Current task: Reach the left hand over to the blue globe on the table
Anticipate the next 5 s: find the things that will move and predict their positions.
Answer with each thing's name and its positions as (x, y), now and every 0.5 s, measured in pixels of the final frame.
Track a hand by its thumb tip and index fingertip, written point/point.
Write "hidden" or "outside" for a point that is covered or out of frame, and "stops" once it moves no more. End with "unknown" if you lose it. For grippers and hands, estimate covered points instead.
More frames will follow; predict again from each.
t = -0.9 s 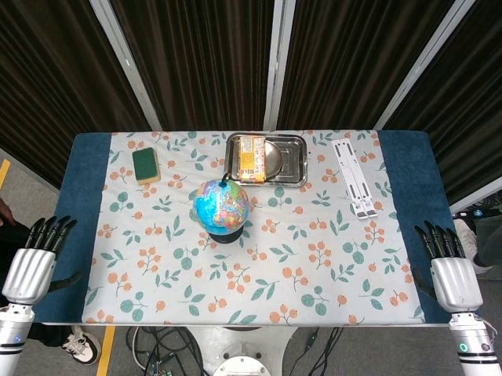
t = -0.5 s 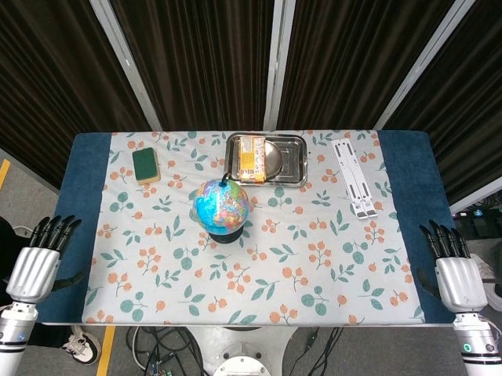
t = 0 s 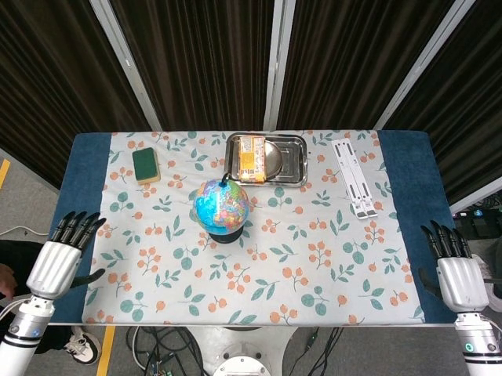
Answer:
left robot hand: (104, 270)/(106, 219) (152, 265)/(166, 217) (196, 261)/(221, 219) (211, 260)/(238, 219) (205, 257)/(230, 215) (193, 254)/(214, 210) (188, 253)/(208, 207) (206, 262)/(232, 221) (198, 257)/(222, 215) (172, 250)/(190, 204) (117, 260)/(120, 209)

